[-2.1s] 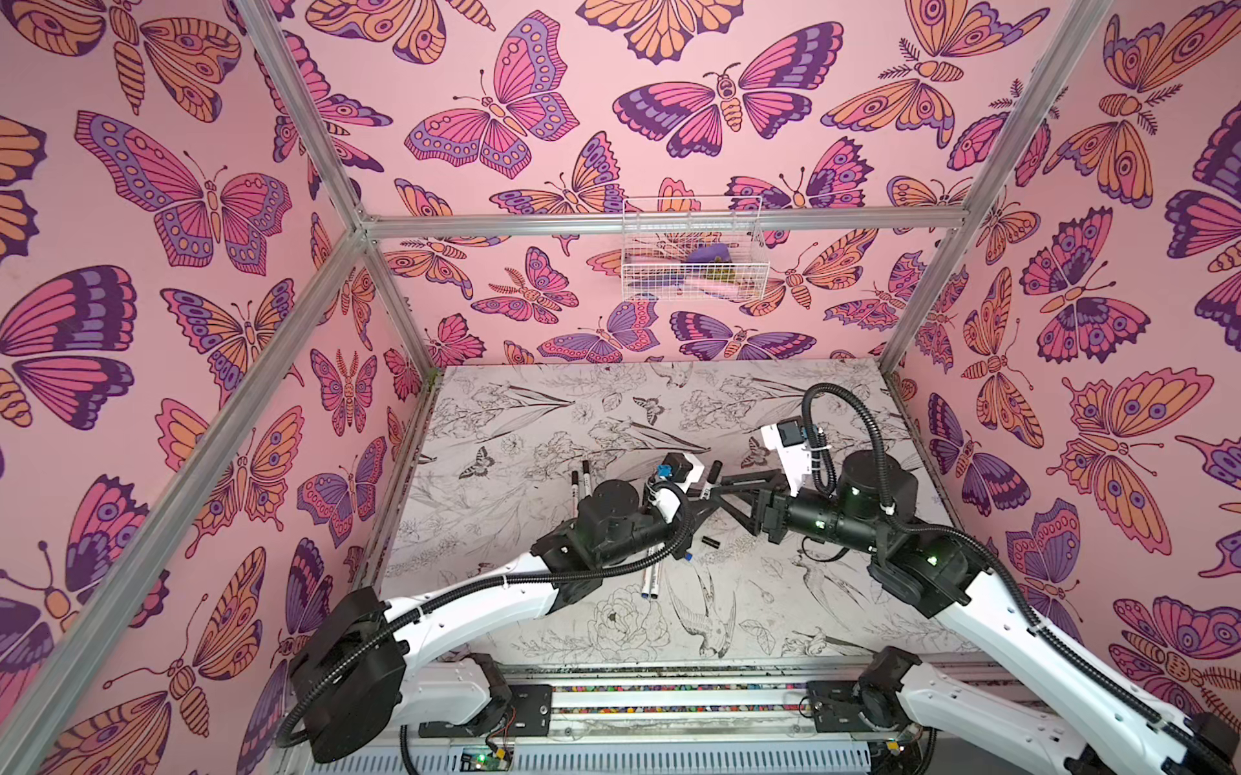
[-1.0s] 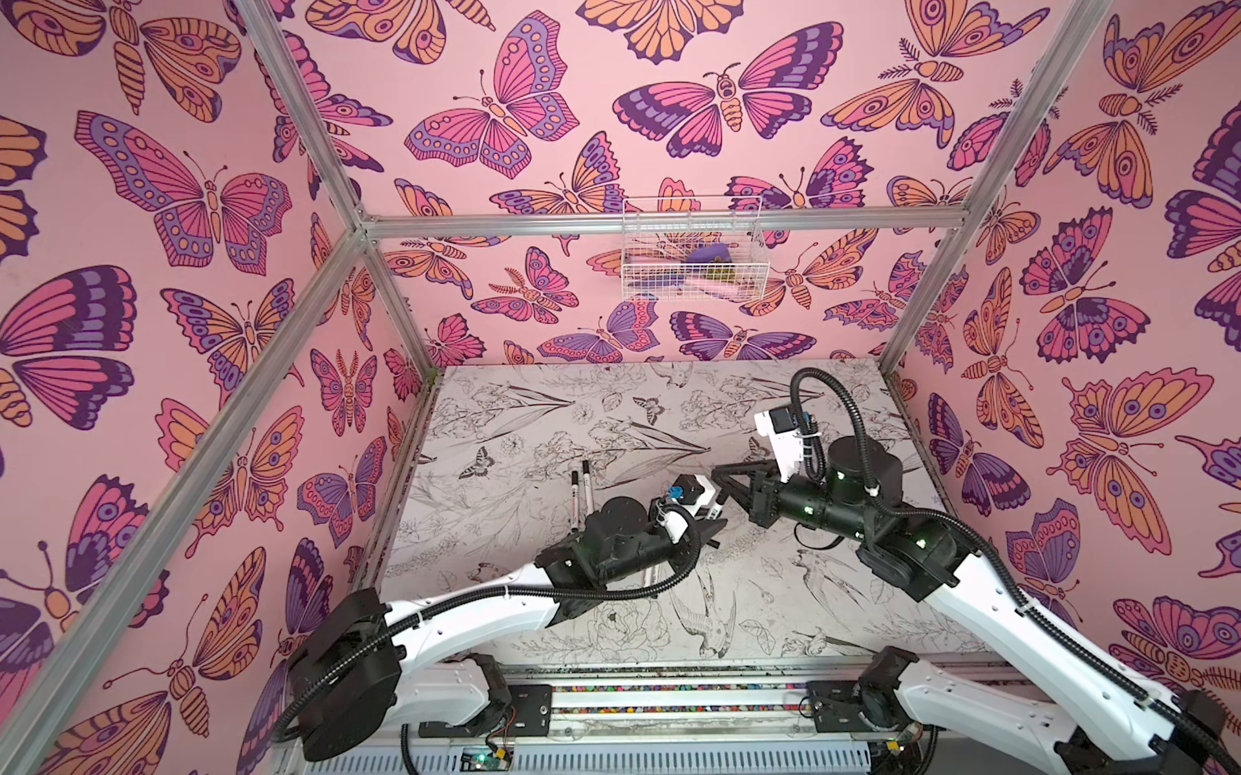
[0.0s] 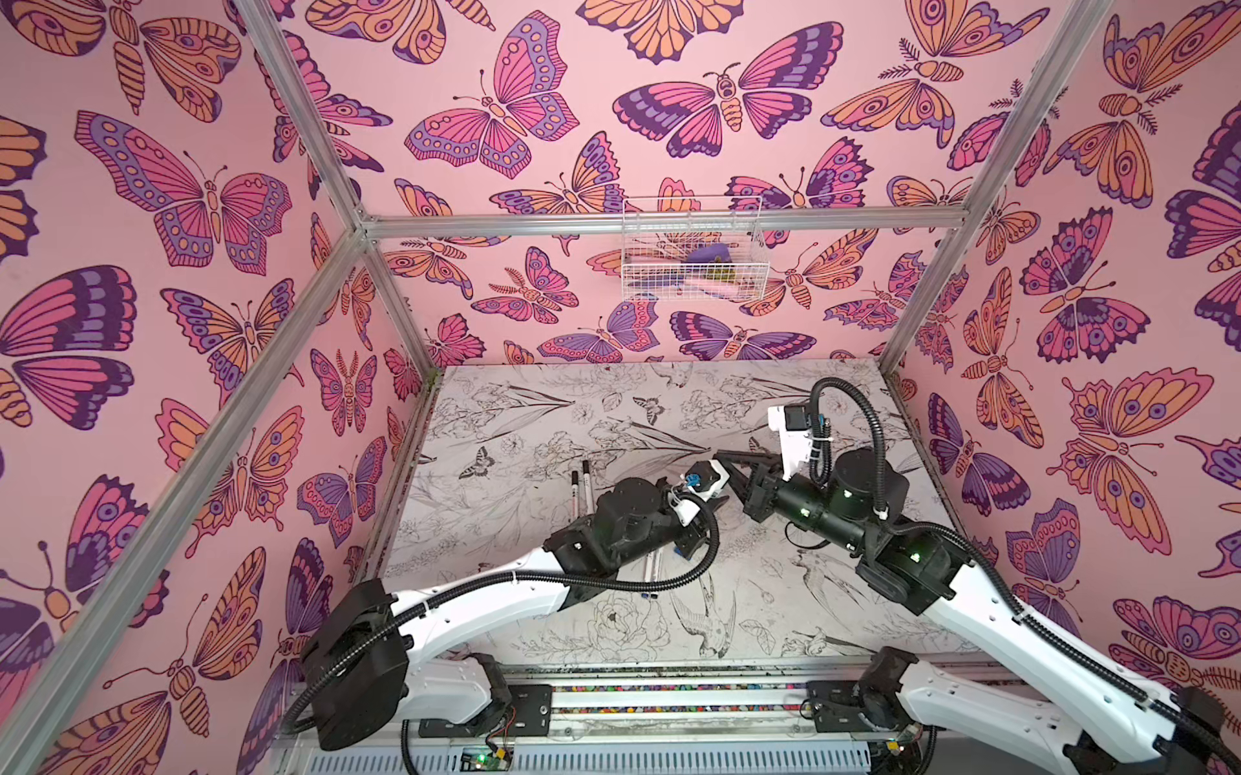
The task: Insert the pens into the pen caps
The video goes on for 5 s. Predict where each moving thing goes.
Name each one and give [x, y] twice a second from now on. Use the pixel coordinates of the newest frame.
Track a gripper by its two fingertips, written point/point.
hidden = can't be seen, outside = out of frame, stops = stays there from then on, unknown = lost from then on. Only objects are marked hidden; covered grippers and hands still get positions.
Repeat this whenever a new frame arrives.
white pen with black cap: hidden hidden hidden hidden hidden hidden hidden [713, 517] [691, 516] [577, 507] [556, 509]
left gripper: [698, 515]/[712, 521] [696, 513]/[710, 519] [690, 517]/[704, 523] [690, 523]/[704, 529] [697, 525]/[711, 530] [704, 522]/[717, 528] [712, 517]/[726, 523] [711, 517]/[730, 525] [690, 515]/[709, 520] [572, 512]/[587, 513] [551, 515]/[567, 514]
right gripper: [716, 453]/[717, 463] [714, 449]/[716, 459] [700, 463]/[702, 475] [704, 471]/[706, 482] [710, 480]/[712, 493] [721, 475]/[723, 489] [727, 467]/[728, 483] [714, 472]/[717, 485] [715, 482]/[718, 492] [723, 482]/[724, 492] [727, 486]/[727, 494]

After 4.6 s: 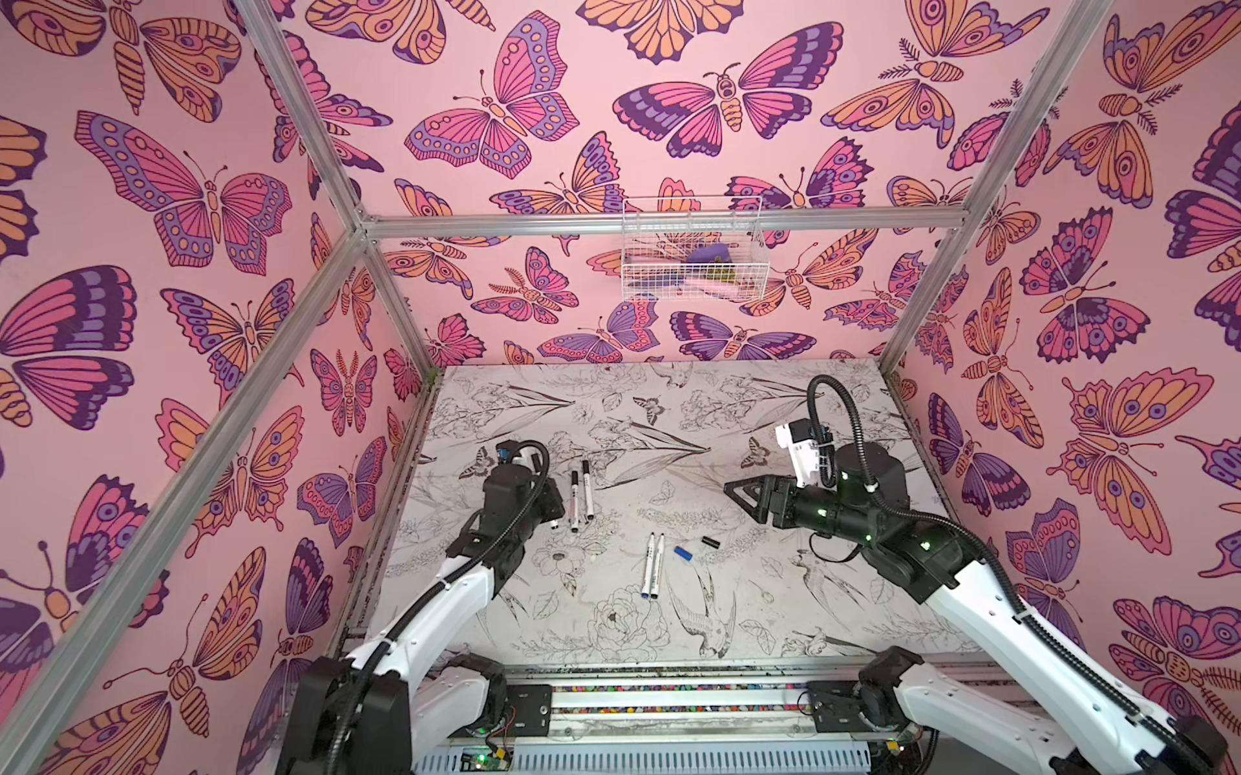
white pen with blue tip: [648, 564] [648, 564] [648, 564] [648, 564] [648, 564] [648, 564] hidden [663, 535] [691, 511] stops
left gripper: [549, 512]/[562, 512] [552, 516]/[568, 514] [553, 517]/[572, 515] [605, 542]/[623, 542] [638, 575]/[654, 575] [639, 577]/[654, 577] [638, 575]/[650, 577] [654, 541]/[667, 542] [679, 520]/[693, 525] [687, 517]/[700, 522] [692, 514]/[707, 520]
right gripper: [725, 482]/[725, 492] [728, 487]/[728, 495] [731, 492]/[731, 500] [731, 493]/[731, 500] [731, 494]/[731, 502] [733, 496]/[734, 504] [735, 498]/[737, 506] [733, 498]/[733, 506] [707, 495]/[707, 504] [694, 489]/[695, 497] [689, 487]/[691, 496]

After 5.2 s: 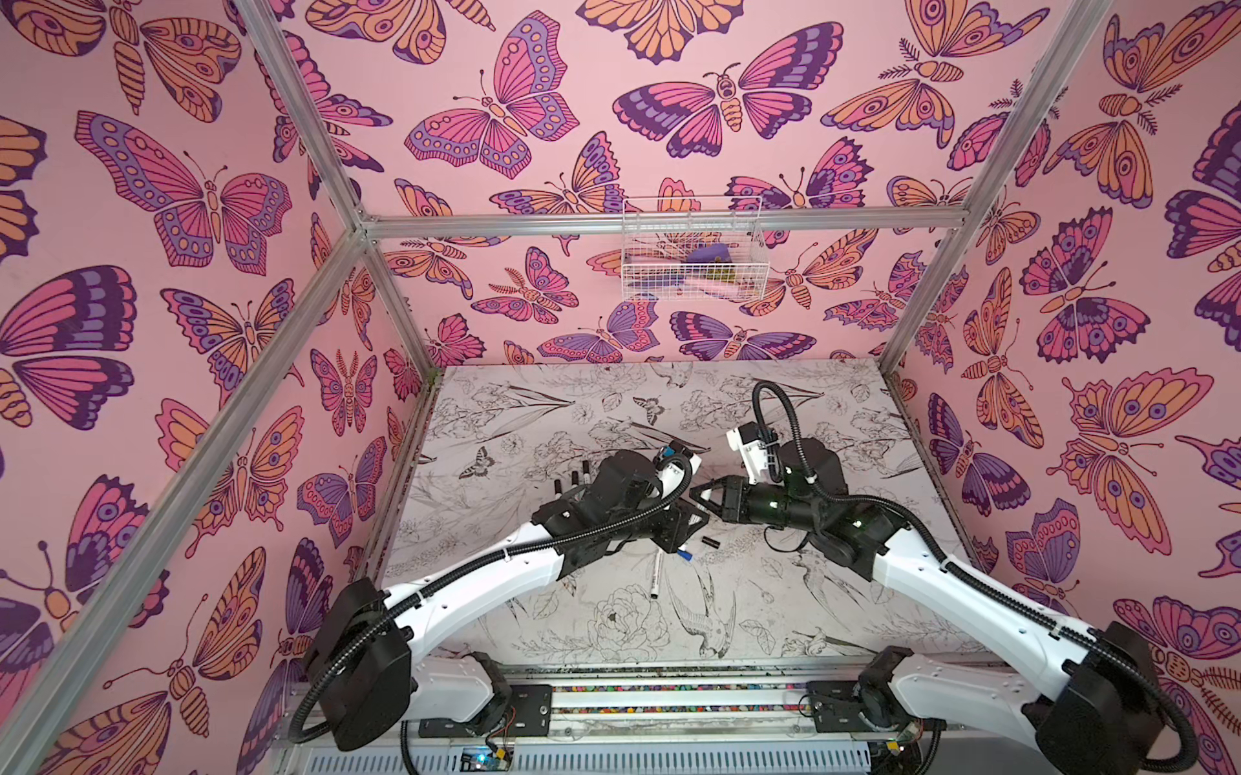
white pen with blue tip: [698, 515] [684, 512] [670, 509] [655, 506] [641, 501] [633, 500] [652, 513] [669, 518] [678, 517] stops
blue pen cap: [683, 552] [683, 552] [683, 552] [683, 552] hidden hidden [712, 479] [704, 477] [695, 474] stops
left gripper: [694, 512]/[710, 517] [680, 512]/[696, 517] [666, 512]/[683, 516] [652, 510]/[669, 514] [637, 507]/[656, 511] [630, 506]/[648, 510] [648, 517]/[666, 522] [666, 521]/[686, 526] [676, 519]/[695, 524] stops
right gripper: [688, 488]/[690, 498] [696, 488]/[697, 498] [703, 488]/[704, 498] [700, 504]/[702, 513] [680, 543]/[689, 550] [674, 557]/[685, 562] [698, 504]/[701, 512] [704, 472]/[704, 483] [695, 466]/[695, 480] stops

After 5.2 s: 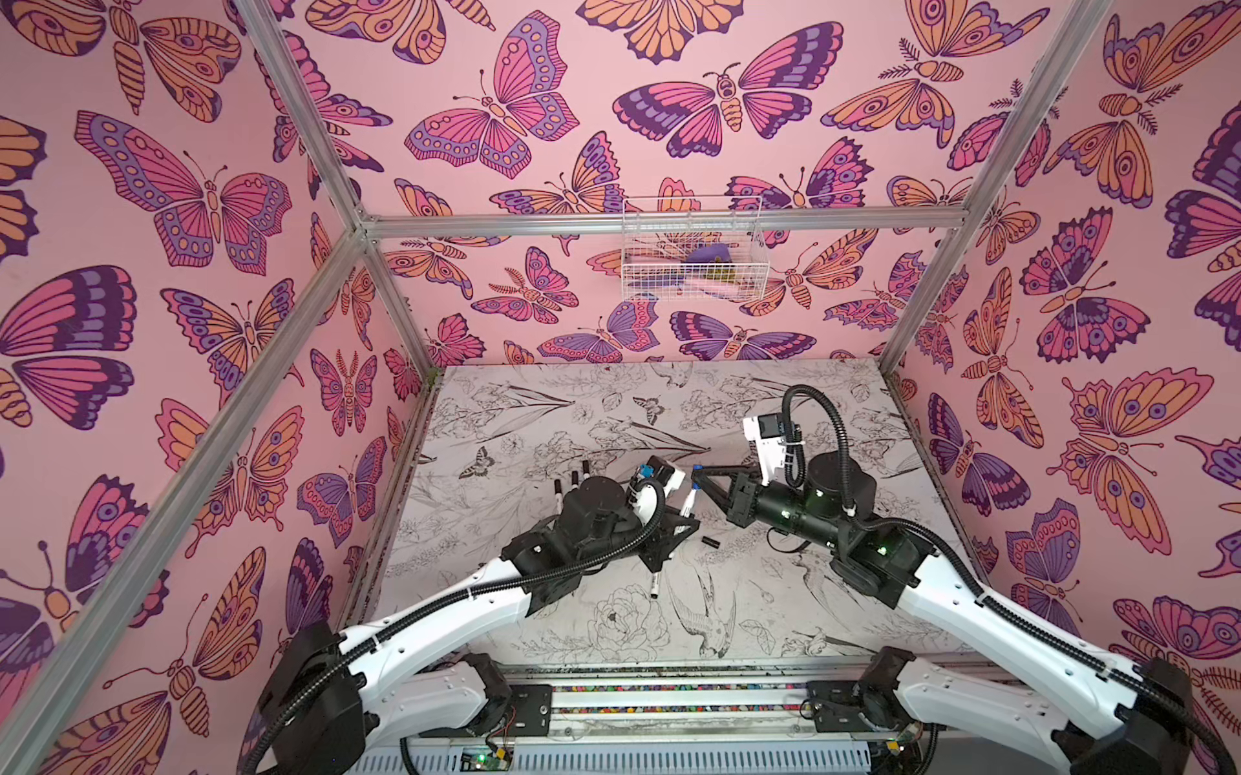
left gripper: [681, 517]/[700, 523] [681, 512]/[700, 515] [683, 506]/[704, 511] [685, 505]/[705, 510] [686, 506]/[705, 512] [686, 508]/[704, 513] [686, 508]/[704, 513] [686, 508]/[704, 513] [687, 507]/[704, 512] [689, 503]/[705, 508] [694, 494]/[711, 498]

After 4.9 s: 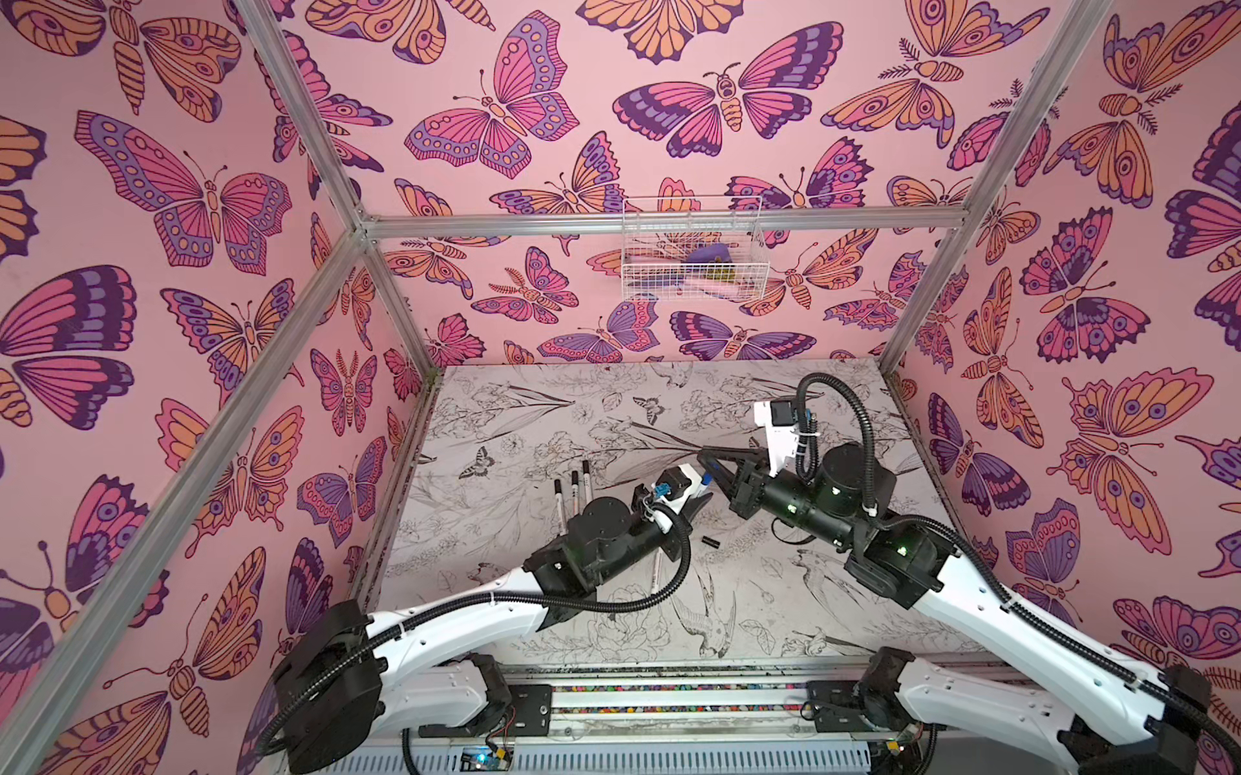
white pen with blue tip: [692, 506] [690, 504] hidden hidden [675, 512] [670, 527] hidden hidden [686, 531] [652, 512] hidden
blue pen cap: [706, 479] [704, 479] hidden hidden [685, 486] [679, 503] [676, 510] [683, 512] [700, 510] [655, 484] hidden
left gripper: [694, 494]/[712, 498] [692, 494]/[708, 500] [692, 504]/[706, 510] [678, 502]/[692, 507] [674, 510]/[692, 514] [666, 527]/[684, 532] [663, 536]/[678, 542] [671, 531]/[686, 537] [685, 529]/[704, 537] [646, 512]/[665, 513] [615, 515]/[631, 515]
right gripper: [700, 451]/[700, 461] [696, 451]/[698, 461] [710, 438]/[712, 448] [692, 436]/[692, 446] [679, 454]/[681, 467] [674, 475]/[676, 489] [673, 488]/[675, 501] [683, 484]/[685, 496] [690, 480]/[690, 490] [712, 496]/[712, 504] [712, 504]/[712, 512]

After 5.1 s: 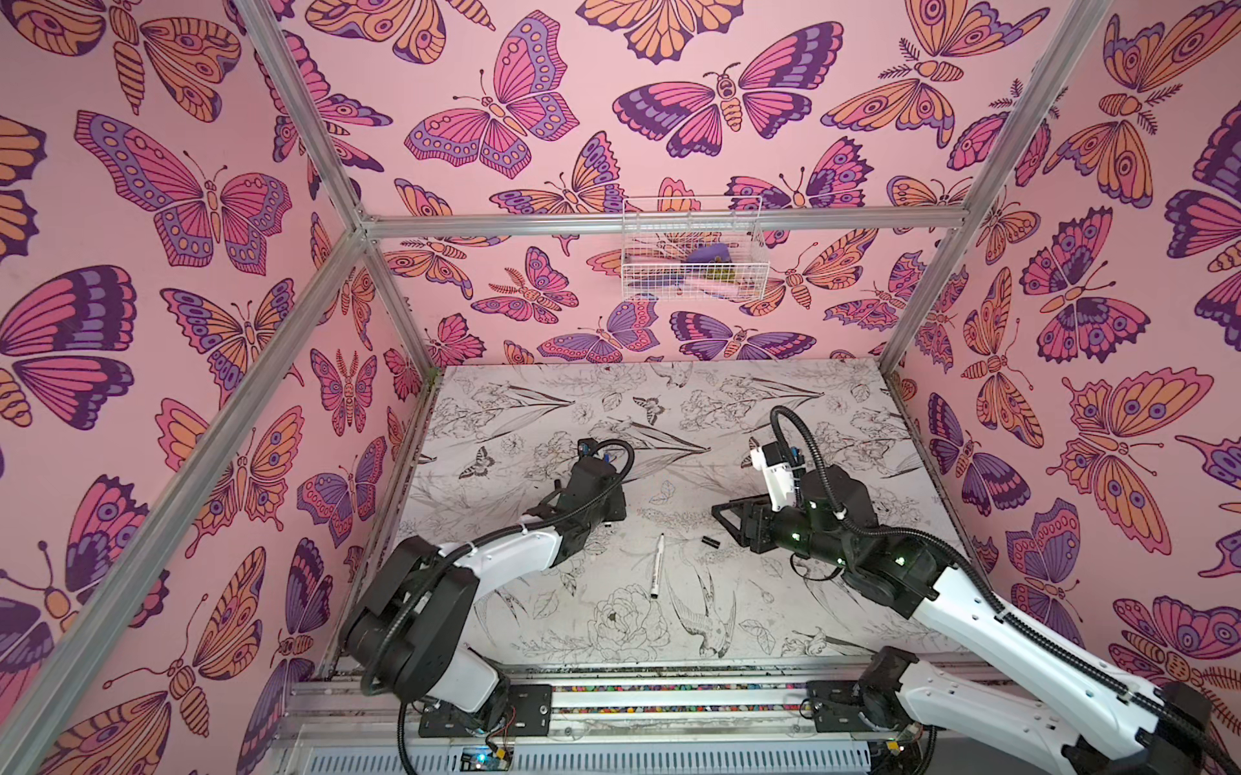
white pen with black tip: [657, 566] [657, 566] [657, 566] [657, 566] hidden [673, 548] [685, 538] [690, 537] [694, 537] [701, 531] [706, 533]
left gripper: [609, 515]/[624, 515] [612, 519]/[628, 517] [619, 532]/[636, 530] [639, 564]/[657, 561] [651, 577]/[665, 576] [660, 561]/[672, 563] [676, 541]/[688, 547] [684, 535]/[696, 541] [686, 537]/[700, 542] [695, 531]/[707, 537] [700, 533]/[712, 539]

